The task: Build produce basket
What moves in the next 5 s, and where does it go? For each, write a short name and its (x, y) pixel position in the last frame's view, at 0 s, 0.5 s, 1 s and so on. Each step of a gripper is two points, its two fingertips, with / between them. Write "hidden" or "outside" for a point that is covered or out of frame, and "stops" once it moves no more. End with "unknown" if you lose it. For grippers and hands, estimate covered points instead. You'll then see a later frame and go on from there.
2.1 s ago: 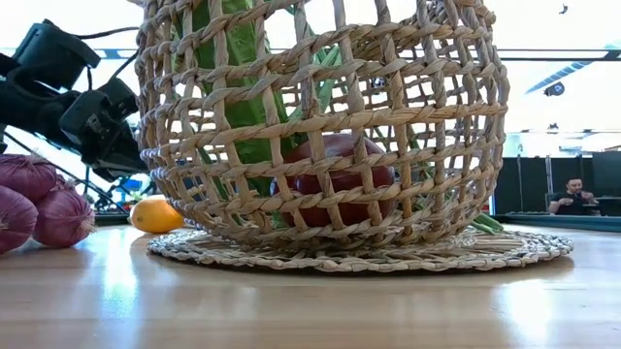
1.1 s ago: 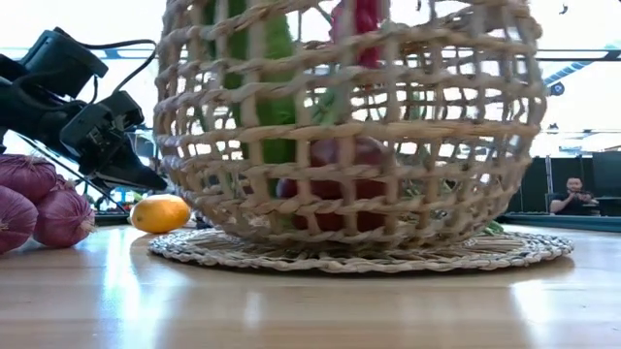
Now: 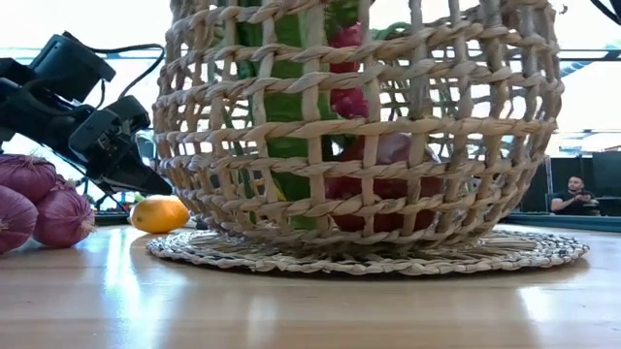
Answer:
woven wicker basket: (357, 116) (342, 116) (342, 116) (342, 116) (342, 116) (342, 116) (342, 116) (342, 116) (342, 116) (342, 116) (348, 116)
bunch of pink radishes: (347, 68) (243, 197) stops
bunch of purple onions: (31, 204) (31, 204) (31, 204) (31, 204) (31, 204) (31, 204) (31, 204) (31, 204) (31, 204) (42, 199) (59, 55)
long green ridged gourd: (286, 102) (271, 102) (271, 102) (271, 102) (271, 102) (271, 102) (271, 102) (271, 102) (271, 102) (271, 102) (279, 102)
black robot gripper: (170, 195)/(174, 189) (172, 194)/(176, 188) (173, 194)/(177, 188) (153, 143)/(170, 135) (138, 103)/(165, 93) outside outside outside (0, 179)/(24, 170) (9, 169)/(40, 162) outside

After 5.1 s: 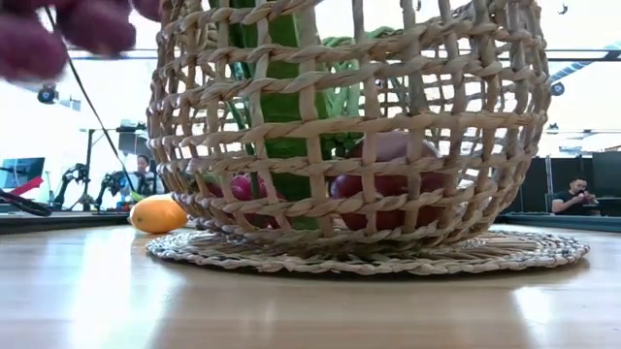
woven wicker basket: (349, 116) (351, 116) (350, 116) (349, 116) (350, 116) (351, 116) (347, 116) (335, 116) (328, 116) (318, 116) (330, 116)
round woven placemat: (368, 249) (366, 250) (366, 250) (366, 250) (366, 250) (366, 250) (364, 249) (353, 244) stops
bunch of purple onions: (63, 19) hidden hidden hidden (358, 5) (380, 11) (392, 44) (387, 61) (381, 69) (369, 80) (381, 80)
long green ridged gourd: (281, 102) (299, 102) (297, 102) (296, 102) (296, 102) (294, 102) (291, 102) (283, 104) (283, 106) (267, 108) (283, 105)
dark red round fruit: (388, 182) (406, 181) (405, 181) (404, 181) (404, 181) (403, 181) (401, 182) (398, 184) (396, 184) (391, 185) (396, 184)
black robot gripper: outside outside outside outside outside outside outside (342, 47)/(363, 37) (337, 45)/(364, 34) (325, 54)/(363, 38) outside

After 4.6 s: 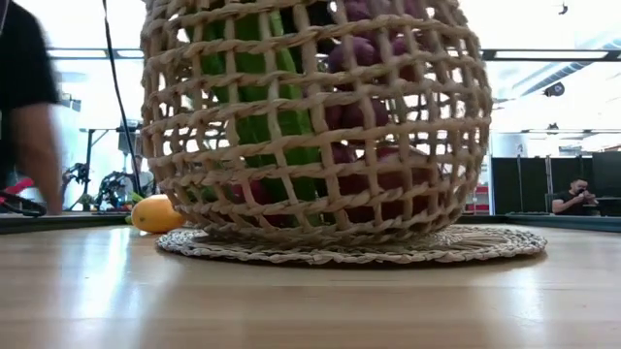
woven wicker basket: (315, 116) (334, 116) stops
bunch of purple onions: (367, 82) (384, 80) (388, 78) (392, 78) (392, 78) (392, 78) (392, 78) (392, 78) (392, 78) (396, 83) (399, 88)
yellow-orange mango: (160, 214) (160, 214) (160, 214) (160, 214) (155, 213) (150, 211) (141, 196) (137, 133) hidden hidden (362, 36)
long green ridged gourd: (264, 109) (287, 105) (287, 105) (289, 105) stops
black robot gripper: (322, 56)/(363, 39) outside outside (146, 111)/(136, 107) (156, 163)/(132, 162) (166, 209)/(131, 208) (168, 207)/(138, 199) (157, 138)/(126, 134) outside outside (367, 14)/(342, 10)

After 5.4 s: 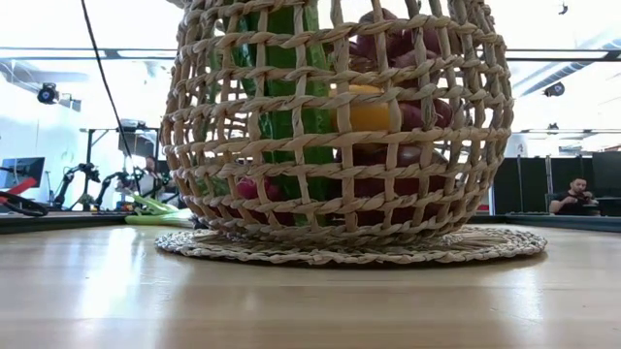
yellow-orange mango: (365, 112) (364, 123) stops
pale green stalk vegetable: (184, 213) (184, 213) (184, 213) (184, 213) hidden hidden hidden hidden hidden hidden (272, 28)
black robot gripper: outside outside outside (169, 173)/(202, 163) (192, 183)/(217, 176) (216, 194)/(232, 189) (232, 162)/(244, 157) (237, 102)/(248, 97) outside outside (253, 29)/(263, 19)

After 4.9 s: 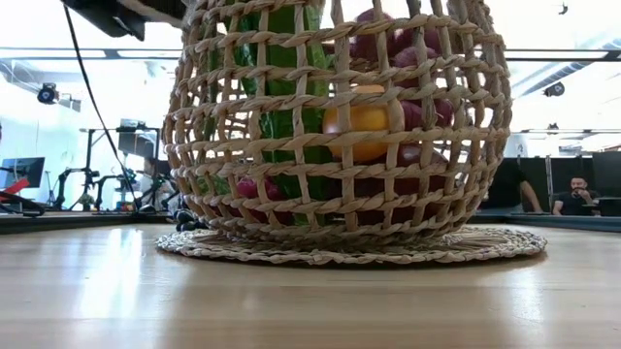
yellow-orange mango: (363, 123) (366, 132) (375, 133) stops
pale green stalk vegetable: (277, 15) (252, 82) (256, 109) stops
bunch of dark grapes: (195, 216) (195, 216) (195, 216) (195, 216) (195, 216) (195, 216) (195, 216) (195, 216) (188, 201) (180, 183) (172, 165)
long green ridged gourd: (289, 105) (296, 114) (303, 114) stops
black robot gripper: (252, 24)/(262, 15) (254, 48)/(266, 39) outside outside outside (87, 48)/(80, 43) (111, 151)/(108, 137) (146, 207)/(156, 199) (157, 188)/(168, 183) (161, 156)/(170, 151) (166, 124)/(172, 119)

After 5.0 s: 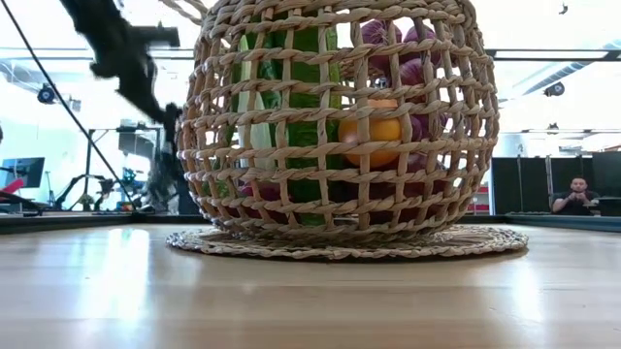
woven wicker basket: (338, 118) (338, 118) (338, 118) (336, 118) (331, 118) (325, 118) (321, 117) (332, 117) stops
yellow-orange mango: (375, 133) (375, 133) (375, 133) (373, 133) (366, 134) (359, 135) (354, 136) (362, 135) stops
pale green stalk vegetable: (256, 109) (257, 109) (258, 114) (255, 129) (248, 132) (242, 135) (238, 138) (244, 136) stops
bunch of dark grapes: (172, 165) (221, 12) hidden hidden hidden hidden hidden (223, 145) stops
long green ridged gourd: (303, 114) (303, 114) (303, 114) (301, 115) (293, 115) (286, 116) (281, 116) (291, 114) stops
dark red round fruit: (404, 187) (404, 187) (404, 187) (403, 187) (398, 187) (393, 186) (390, 186) (396, 187) stops
black robot gripper: (166, 124)/(172, 119) outside outside outside outside outside (217, 45)/(233, 39) outside outside outside (21, 93)/(32, 78)

